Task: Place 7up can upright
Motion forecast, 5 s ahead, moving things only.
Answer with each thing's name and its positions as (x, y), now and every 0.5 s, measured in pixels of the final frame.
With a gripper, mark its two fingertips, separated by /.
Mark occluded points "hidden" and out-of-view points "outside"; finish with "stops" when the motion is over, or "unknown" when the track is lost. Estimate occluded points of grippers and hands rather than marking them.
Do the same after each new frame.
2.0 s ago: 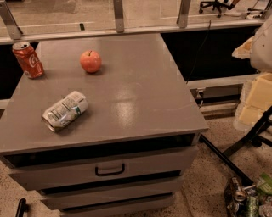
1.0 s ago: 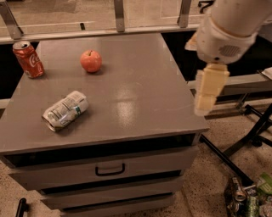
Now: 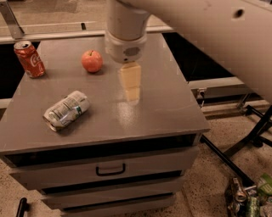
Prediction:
silver and green 7up can: (65, 111) (65, 111) (65, 111) (65, 111) (65, 111) (65, 111) (64, 110) (62, 101) (60, 93) (58, 86) (57, 83)
robot gripper with yellow fingers: (133, 103)/(108, 47) (111, 112)/(83, 57) (89, 120)/(58, 66) (78, 129)/(47, 78) (72, 137)/(41, 87) (67, 134)/(44, 95) (62, 128)/(48, 108) (59, 123)/(43, 98) (56, 118)/(38, 89) (54, 113)/(35, 81) (52, 109)/(34, 76)

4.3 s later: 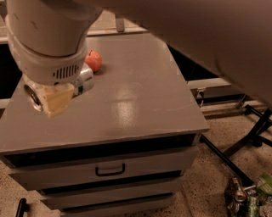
silver and green 7up can: (59, 87) (57, 84) (55, 81) (53, 77) (50, 73) (53, 77) (59, 85) (69, 95) (78, 103) (82, 105) (80, 100)
robot gripper with yellow fingers: (54, 114)/(35, 82) (53, 110)/(34, 77) (51, 107)/(34, 72) (49, 102)/(33, 67) (44, 94)/(29, 61) (48, 96)/(34, 63) (54, 101)/(41, 70) (64, 111)/(53, 82) (73, 118)/(63, 90) (77, 119)/(68, 91) (74, 111)/(67, 84)

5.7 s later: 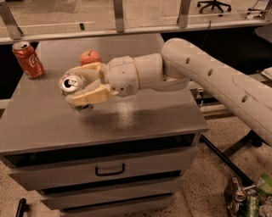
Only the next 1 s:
silver and green 7up can: (76, 93) (81, 97) (85, 104)
robot gripper with yellow fingers: (67, 99)/(66, 74) (70, 99)/(72, 77) (72, 103)/(76, 84)

